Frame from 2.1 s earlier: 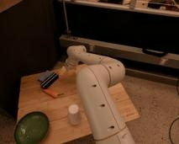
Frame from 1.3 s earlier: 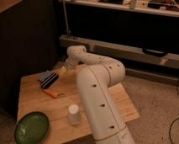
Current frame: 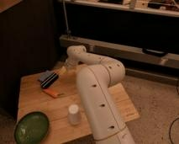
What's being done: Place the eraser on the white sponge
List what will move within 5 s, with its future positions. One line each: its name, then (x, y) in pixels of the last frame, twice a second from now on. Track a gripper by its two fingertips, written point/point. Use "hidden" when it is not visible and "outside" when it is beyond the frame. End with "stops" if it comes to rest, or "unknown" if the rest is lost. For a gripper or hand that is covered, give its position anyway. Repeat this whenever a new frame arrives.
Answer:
robot's right gripper: (60, 74)/(72, 69) (55, 72)/(69, 67) (51, 71)/(67, 67) (51, 71)/(67, 68) (54, 68)/(71, 68) (51, 68)/(68, 69) (52, 69)/(68, 72) (51, 72)/(67, 74) stops

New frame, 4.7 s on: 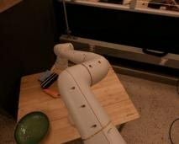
robot's right gripper: (52, 72)/(67, 75) (52, 73)/(68, 75) (51, 74)/(67, 76) (51, 75)/(66, 76) (50, 75)/(66, 77) (50, 75)/(66, 77) (51, 75)/(66, 77) (50, 74)/(65, 77) (49, 75)/(64, 77) (53, 77)/(59, 77) (56, 76)/(57, 77)

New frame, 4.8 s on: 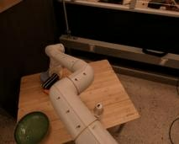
black eraser with white stripes: (51, 81) (57, 79) (60, 77) (55, 76) (54, 75) (53, 75) (52, 74) (49, 73) (47, 73) (46, 73) (45, 72)
robot's right gripper: (55, 77)/(57, 77) (63, 74)/(64, 74) (66, 70)/(67, 70) (59, 69)/(60, 69) (58, 69)/(59, 69) (57, 68)/(58, 69) (57, 68)/(58, 69) (55, 68)/(56, 68) (53, 67)/(54, 68) (53, 69)/(54, 70) (53, 70)/(54, 71)

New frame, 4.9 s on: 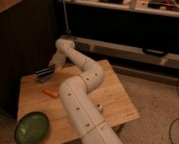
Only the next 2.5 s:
robot's right gripper: (53, 70)/(54, 71) (53, 70)/(54, 71) (53, 70)/(54, 71) (51, 68)/(56, 74) (49, 65)/(58, 76) (49, 65)/(58, 76)

